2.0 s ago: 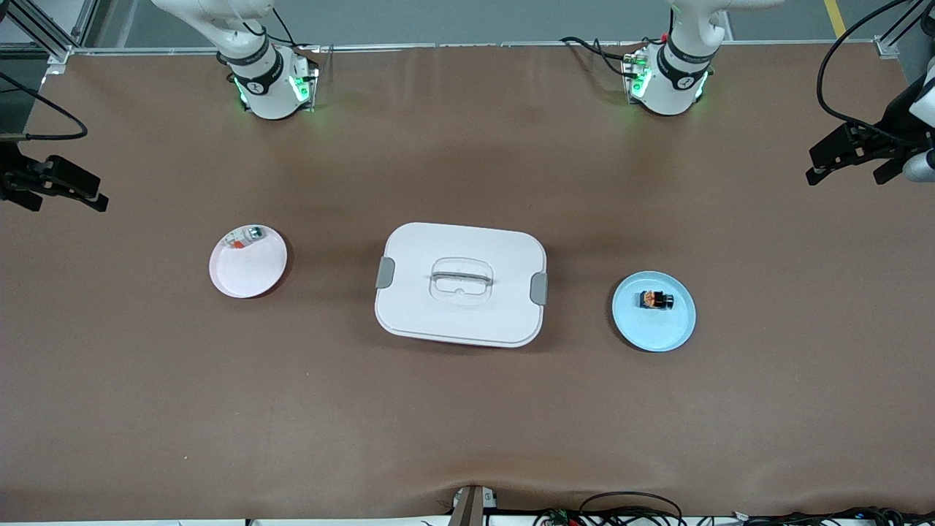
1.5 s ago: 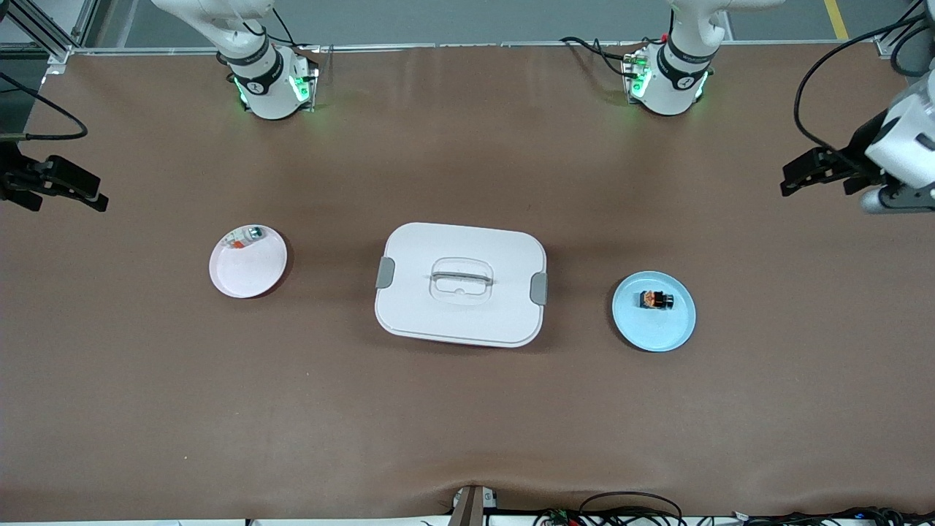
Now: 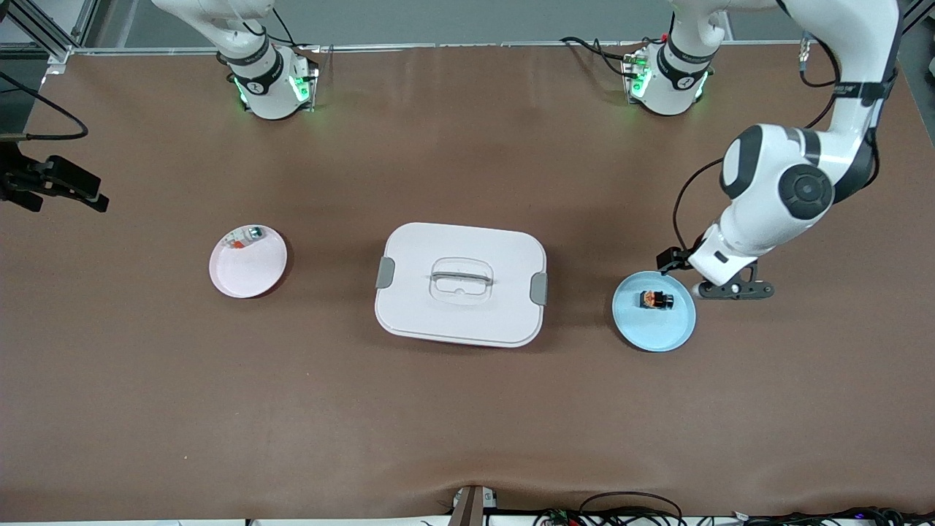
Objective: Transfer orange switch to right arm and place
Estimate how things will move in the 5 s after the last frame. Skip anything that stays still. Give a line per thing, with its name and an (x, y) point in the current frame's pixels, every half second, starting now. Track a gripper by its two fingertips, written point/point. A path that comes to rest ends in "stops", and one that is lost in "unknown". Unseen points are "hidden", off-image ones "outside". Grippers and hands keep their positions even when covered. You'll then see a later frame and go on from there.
robot's left gripper: (665, 272)/(707, 272) (655, 285)/(695, 285) (654, 291)/(695, 290) (645, 293)/(685, 293) (641, 295)/(680, 297) (638, 299)/(677, 302) (637, 299)/(676, 303) (640, 302)/(669, 304) (641, 305)/(669, 303) (642, 313)/(668, 303) (641, 318)/(662, 301)
robot's right gripper: (42, 206)/(103, 206) (42, 206)/(103, 206) (42, 206)/(103, 206) (42, 206)/(103, 206) (36, 205)/(97, 206) (33, 205)/(94, 207) (31, 205)/(91, 207) (25, 204)/(85, 207) (25, 206)/(85, 208) (13, 205)/(73, 208) (6, 203)/(66, 207)

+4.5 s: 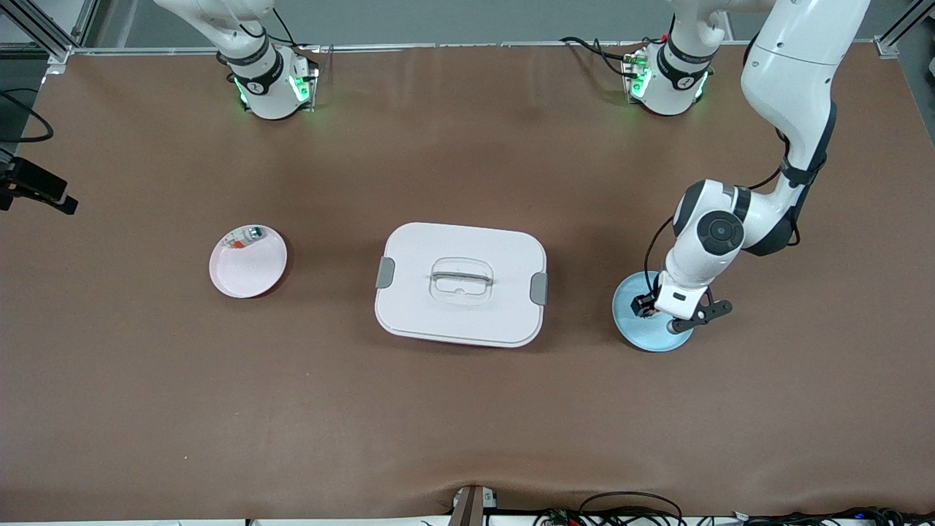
orange and black switch: (649, 305) (643, 312) (627, 312) (581, 292) (523, 266) (470, 229) (423, 179) (407, 148) (402, 141) stops
robot's left gripper: (642, 313)/(668, 302) (641, 318)/(662, 301) (629, 326)/(640, 302) (581, 310)/(581, 281) (519, 286)/(516, 254) (464, 246)/(463, 215) (419, 194)/(421, 160) (406, 168)/(409, 131) (400, 160)/(403, 123) stops
robot's right gripper: (12, 205)/(72, 208) (6, 203)/(66, 207) (13, 204)/(73, 207) (26, 213)/(84, 217) (66, 206)/(119, 205) (154, 182)/(185, 166) (212, 154)/(235, 131) (262, 127)/(282, 100) (335, 114)/(360, 90) (374, 141)/(404, 122) (379, 146)/(409, 129)

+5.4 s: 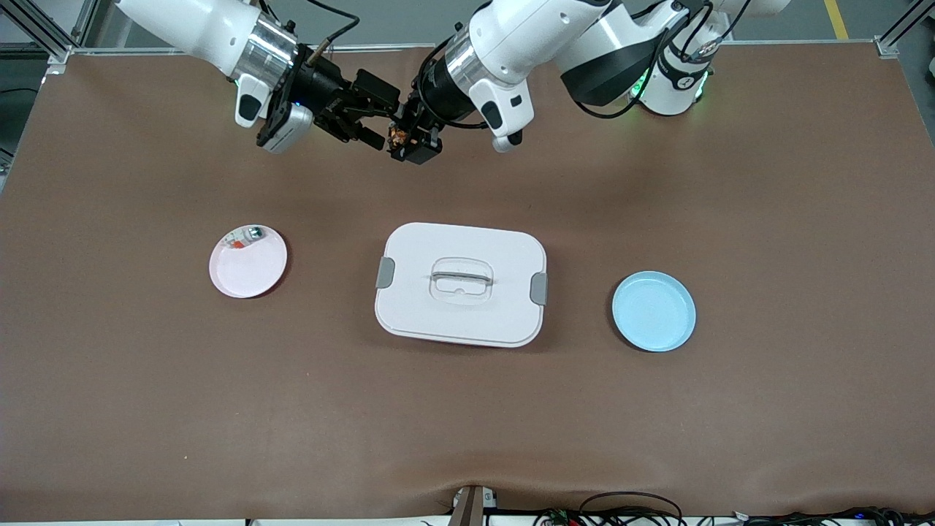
orange and black switch: (399, 139) (398, 139) (398, 139) (397, 143) (386, 178) (301, 207) (260, 227) (244, 246) (253, 257) stops
robot's left gripper: (396, 155)/(400, 119) (396, 156)/(400, 119) (396, 156)/(400, 119) (397, 157)/(402, 110) (422, 145)/(427, 95) (478, 140)/(475, 88) (555, 142)/(569, 96) (640, 150)/(675, 117) (718, 162)/(770, 150) (795, 175)/(852, 172) (803, 214)/(860, 209)
robot's right gripper: (385, 144)/(415, 126) (398, 144)/(418, 134) (405, 141)/(417, 135) (407, 146)/(419, 141) (384, 179)/(400, 169) (292, 214)/(302, 199) (234, 239)/(241, 224) (239, 248)/(245, 235) (249, 270)/(254, 257) stops

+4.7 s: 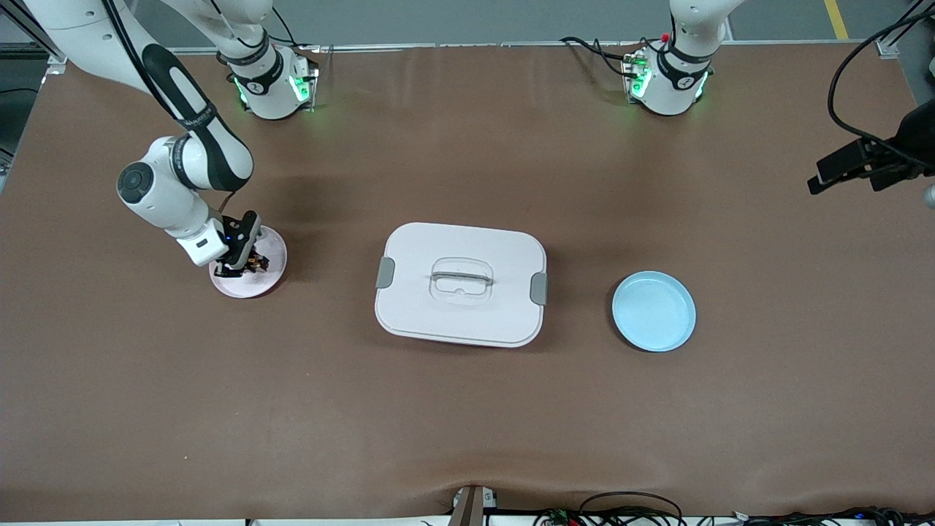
robot's left gripper: (812, 191)/(871, 187) (804, 214)/(861, 209) (804, 206)/(861, 202) (804, 206)/(860, 202) (797, 206)/(853, 202) (787, 205)/(843, 202) (784, 205)/(841, 202) (781, 205)/(837, 202) (781, 205)/(837, 202) (783, 206)/(839, 202) (799, 197)/(859, 194)
robot's right gripper: (251, 271)/(256, 259) (252, 276)/(260, 257) (244, 280)/(263, 248) (243, 270)/(268, 243) (198, 251)/(234, 231) (164, 236)/(206, 224) (123, 233)/(171, 229) (101, 215)/(151, 212) (81, 196)/(131, 195) (90, 196)/(141, 193) (109, 198)/(161, 192)

